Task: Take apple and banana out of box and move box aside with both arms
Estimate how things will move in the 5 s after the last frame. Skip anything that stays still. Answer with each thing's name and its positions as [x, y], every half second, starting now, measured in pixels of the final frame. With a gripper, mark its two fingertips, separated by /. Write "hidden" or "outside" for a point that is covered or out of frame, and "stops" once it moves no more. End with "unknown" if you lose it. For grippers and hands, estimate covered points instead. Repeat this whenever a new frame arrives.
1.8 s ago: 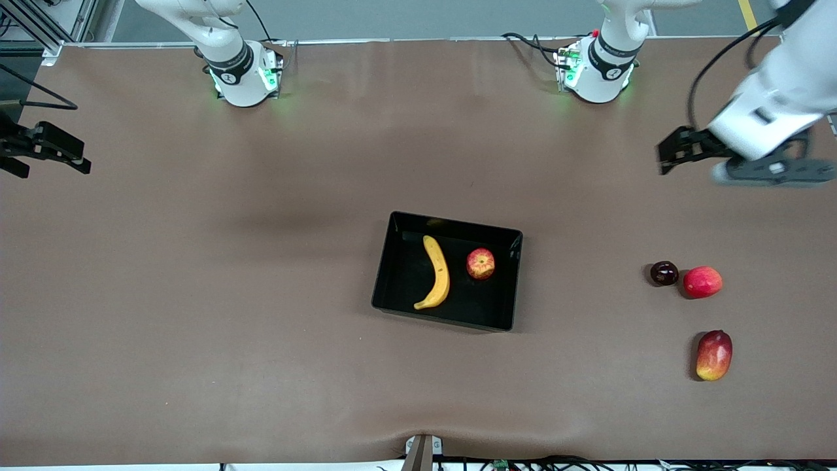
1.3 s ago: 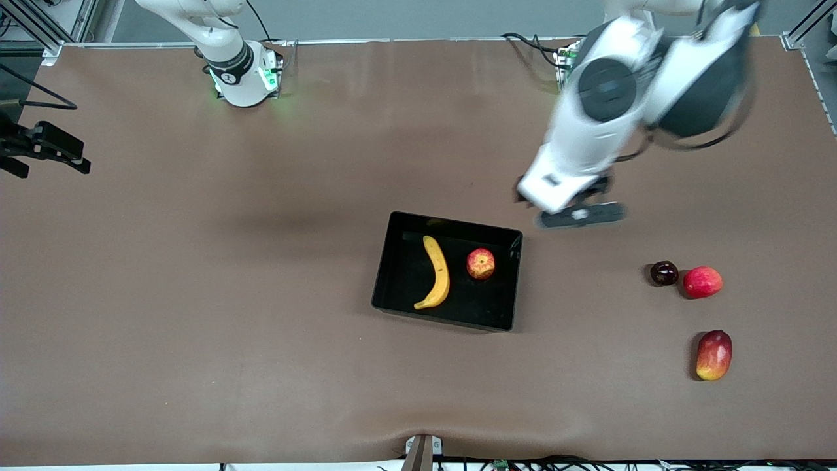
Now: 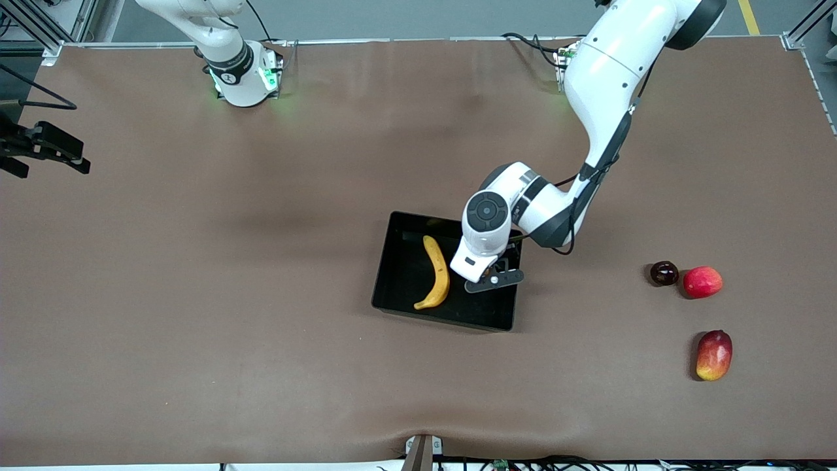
red-yellow apple: hidden hidden hidden [615, 302] [633, 310] [652, 319] [660, 321] stops
robot's left gripper: [467, 267]/[501, 260] [469, 274]/[493, 268] [501, 287]/[530, 281] [602, 303]/[632, 301] [648, 320]/[678, 321] [649, 322]/[677, 324] [649, 328]/[689, 331] [585, 313]/[625, 312] [472, 274]/[511, 277] [434, 263]/[470, 268] [416, 260]/[450, 265]

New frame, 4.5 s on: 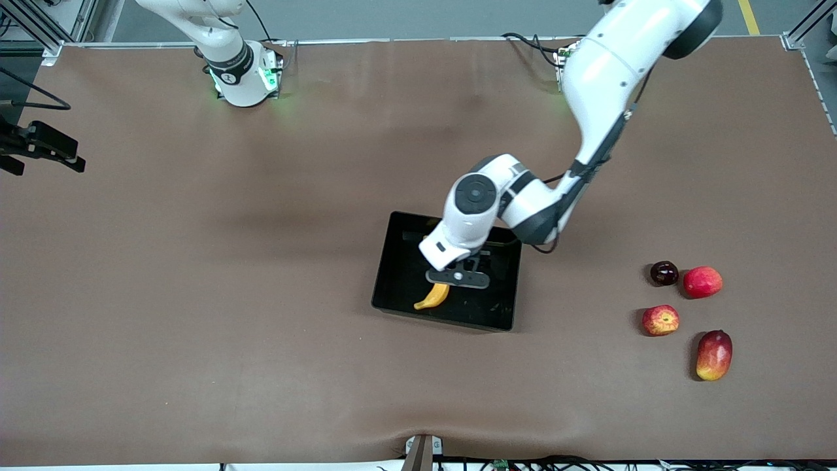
yellow banana: [437, 273] [437, 273] [434, 275] [430, 279] [432, 279] [477, 281] [539, 287] [593, 295] [628, 300] [628, 303] [622, 306]
robot's left gripper: [435, 263]/[471, 268] [416, 260]/[450, 265] [421, 261]/[443, 265] [425, 267]/[438, 269] [432, 270]/[446, 272] [471, 264]/[487, 264] [556, 271]/[572, 272] [614, 286]/[629, 285] [632, 293]/[646, 292] [630, 296]/[644, 295] [621, 297]/[635, 296]
robot's right gripper: [24, 170]/[81, 167] [24, 170]/[81, 167] [24, 170]/[81, 167] [24, 170]/[81, 167] [14, 187]/[69, 186] [62, 220]/[109, 218] [143, 250]/[181, 246] [232, 261]/[268, 257] [312, 264]/[348, 261] [367, 263]/[402, 262] [372, 264]/[396, 265]

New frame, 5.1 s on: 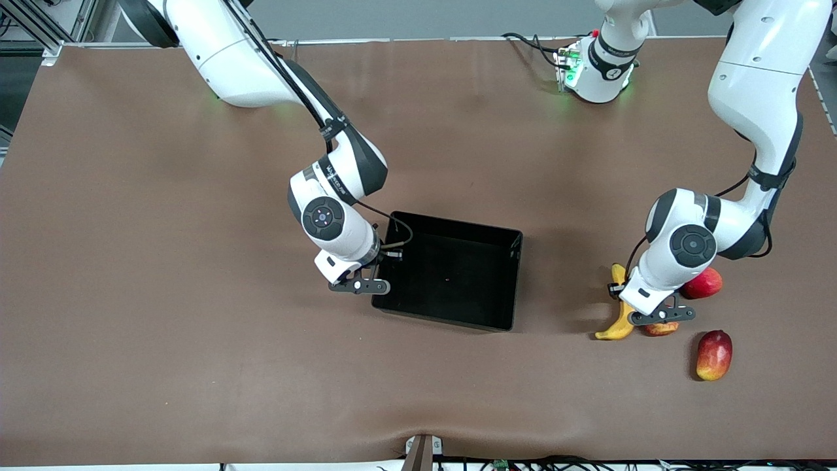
black rectangular box: [447, 271] [448, 262] [425, 273] [371, 285] [276, 281] [197, 263] [188, 255] stops
robot's left gripper: [621, 298]/[635, 297] [616, 305]/[630, 303] [616, 304]/[630, 302] [622, 296]/[635, 295] [625, 301]/[661, 299] [630, 292]/[673, 285] [651, 284]/[697, 273] [681, 276]/[731, 262] [685, 233]/[737, 220] [706, 192]/[766, 184] [716, 169]/[773, 163]
robot's right gripper: [375, 264]/[393, 265] [382, 263]/[385, 263] [364, 261]/[367, 262] [299, 286]/[302, 286] [205, 286]/[207, 286] [128, 272]/[130, 272] [126, 260]/[127, 260] [125, 256]/[135, 255] [89, 277]/[121, 271] [58, 275]/[94, 279] [87, 249]/[131, 254]

